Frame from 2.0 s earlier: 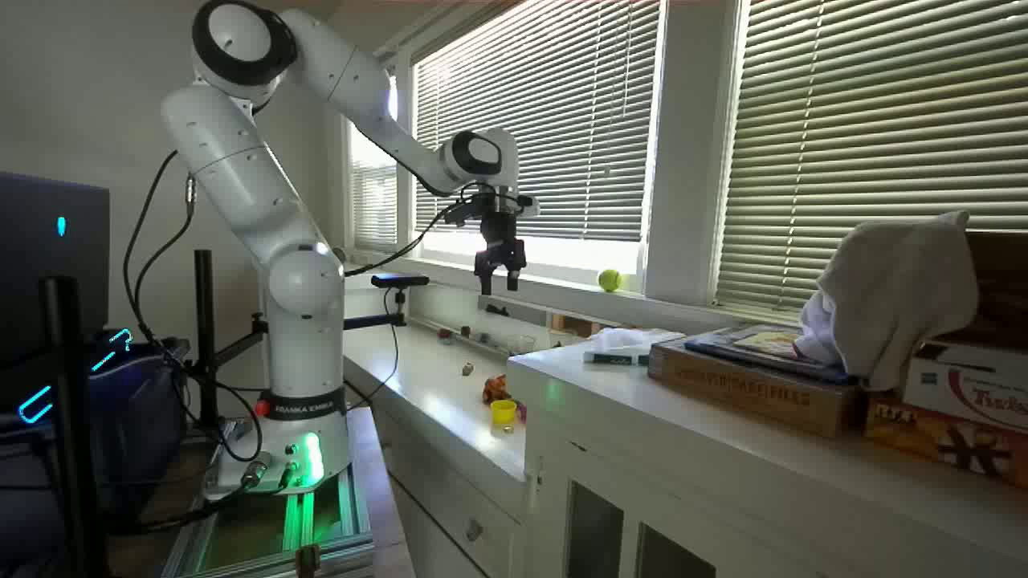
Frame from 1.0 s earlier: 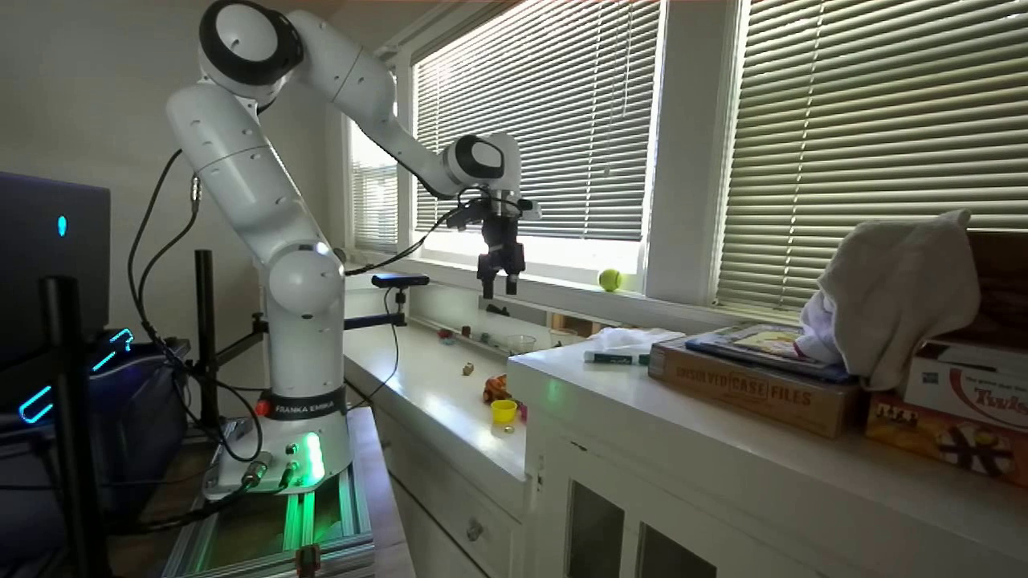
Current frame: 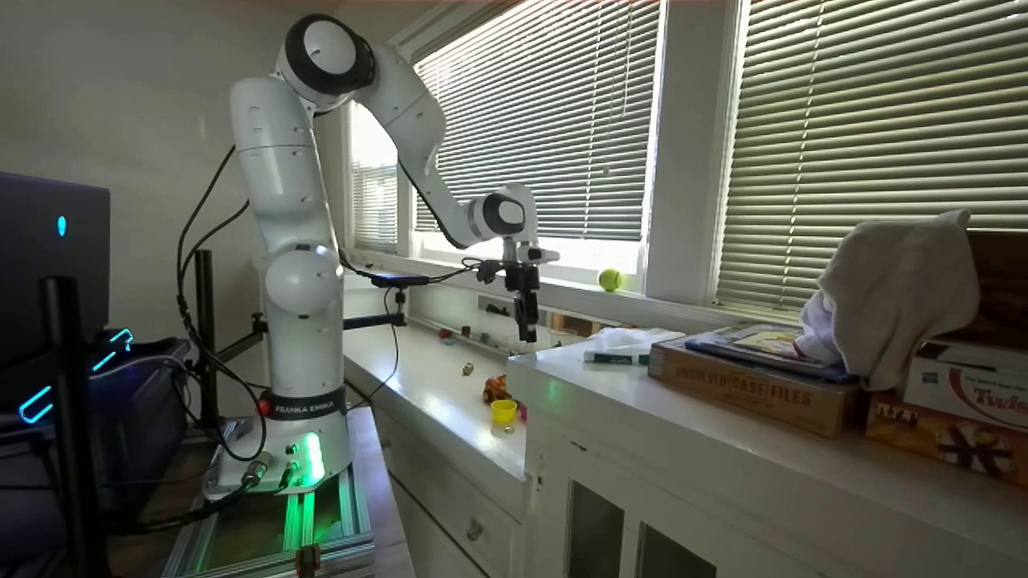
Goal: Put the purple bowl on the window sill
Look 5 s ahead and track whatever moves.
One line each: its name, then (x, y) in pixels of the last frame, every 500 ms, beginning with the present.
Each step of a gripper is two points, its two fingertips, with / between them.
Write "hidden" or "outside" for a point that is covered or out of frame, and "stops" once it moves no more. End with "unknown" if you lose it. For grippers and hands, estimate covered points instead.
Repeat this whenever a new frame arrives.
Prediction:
purple bowl: (528, 411) (528, 411) (528, 411) (528, 411) (528, 411) (528, 411) (528, 411) (528, 411) hidden hidden (556, 291)
gripper: (533, 341)/(526, 340) (538, 364)/(535, 357) (538, 366)/(534, 357) (534, 379)/(531, 368) (529, 400)/(527, 387) (529, 410)/(526, 396) (531, 412)/(528, 399) (533, 413)/(530, 403) (527, 390)/(521, 383) (522, 338)/(513, 335) (554, 298)/(542, 296)

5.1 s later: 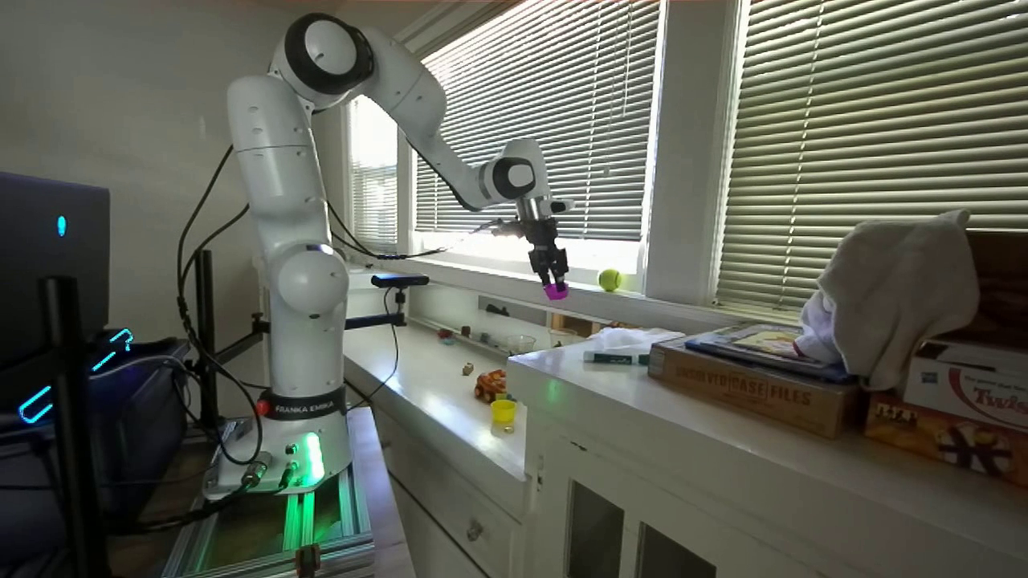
purple bowl: (556, 291) (565, 280) (569, 276) (571, 279) stops
gripper: (562, 290)/(550, 289) (575, 277)/(561, 277) (576, 275)/(561, 275) (579, 279)/(563, 279) (583, 278)/(567, 278) (587, 278)/(566, 277) (588, 278)/(563, 278) (572, 267)/(548, 268) (559, 270)/(537, 271) (537, 256)/(516, 258) (520, 237)/(502, 240)

